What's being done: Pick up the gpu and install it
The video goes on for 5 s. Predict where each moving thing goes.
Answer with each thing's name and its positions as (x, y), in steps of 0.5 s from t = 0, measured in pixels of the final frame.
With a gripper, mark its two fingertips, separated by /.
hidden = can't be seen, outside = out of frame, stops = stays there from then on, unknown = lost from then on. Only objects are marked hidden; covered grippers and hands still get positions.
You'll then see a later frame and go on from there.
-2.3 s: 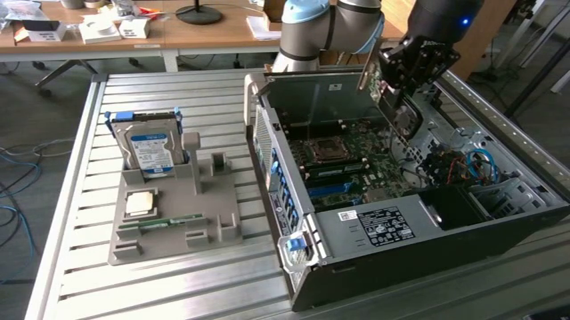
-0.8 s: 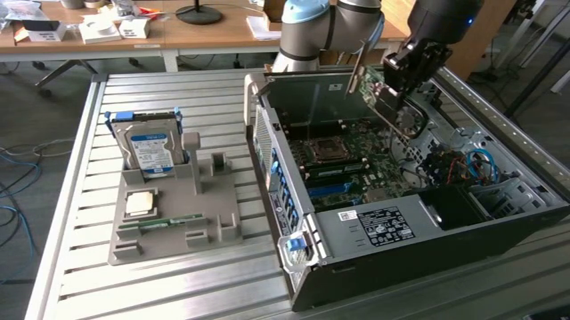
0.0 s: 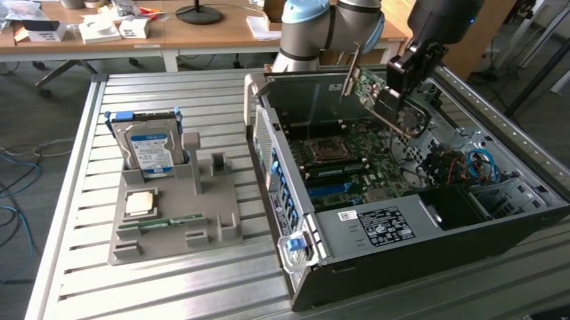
black two-finger gripper: (393, 101)/(398, 98) (394, 101)/(399, 98) (395, 101)/(399, 98) (396, 102)/(400, 98) (397, 102)/(400, 98) (398, 103)/(401, 99) (399, 103)/(401, 99) (401, 103)/(402, 99) stops

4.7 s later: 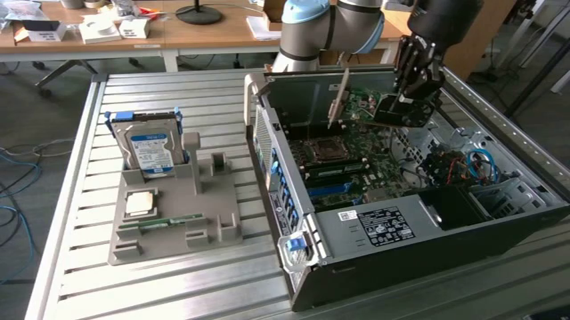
graphics card: (385, 108) (385, 108) (385, 109) (386, 110) (386, 111) (385, 112) (384, 112) (383, 113) (382, 114) (381, 115) (378, 119)
black two-finger gripper: (403, 104)/(403, 100) (404, 105)/(403, 100) (405, 105)/(403, 100) (405, 105)/(403, 101) (406, 106)/(403, 101) (406, 106)/(403, 102) (405, 107)/(402, 103) (404, 108)/(401, 103) (403, 109)/(401, 104) (402, 110)/(399, 106) (399, 114)/(396, 110)

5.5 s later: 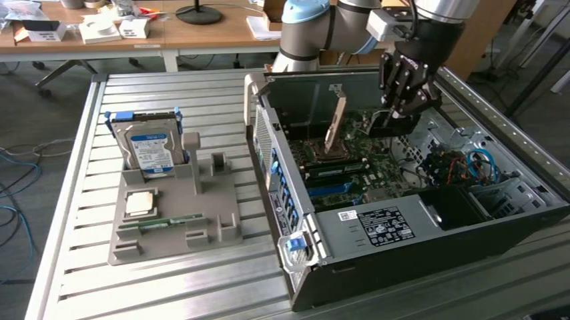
graphics card: (376, 123) (375, 124) (372, 127) (369, 128) (368, 129) (365, 133) (362, 136) (359, 139) (358, 141) (356, 146) (355, 148)
black two-finger gripper: (396, 118)/(394, 114) (395, 120)/(393, 115) (393, 122)/(390, 118) (390, 123)/(387, 119) (388, 125)/(385, 120) (385, 128)/(383, 124) (381, 132)/(379, 127) (379, 134)/(376, 130) (378, 137)/(375, 132) (376, 141)/(373, 137) (374, 144)/(371, 140)

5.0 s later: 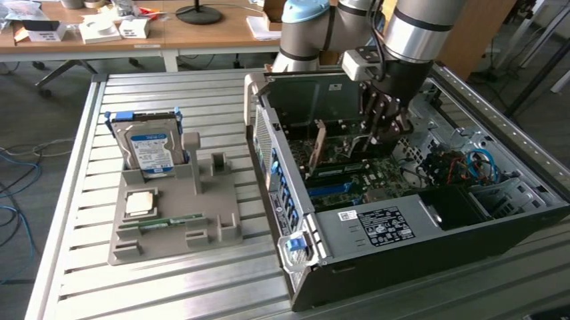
black two-finger gripper: (374, 144)/(371, 140) (374, 144)/(371, 140) (373, 145)/(370, 141) (372, 147)/(370, 142) (371, 148)/(369, 144) (371, 150)/(368, 145) (370, 151)/(367, 147) stops

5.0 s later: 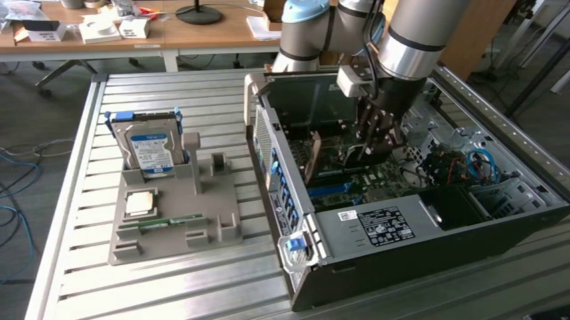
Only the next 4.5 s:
graphics card: (350, 157) (348, 161) (346, 162) (344, 164) (341, 164) (339, 165) (338, 166) stops
black two-finger gripper: (368, 155)/(365, 150) (367, 158)/(364, 154) (365, 161)/(362, 156) (362, 162)/(360, 157) (360, 162)/(357, 158) (358, 163)/(355, 158) (357, 164)/(354, 160) stops

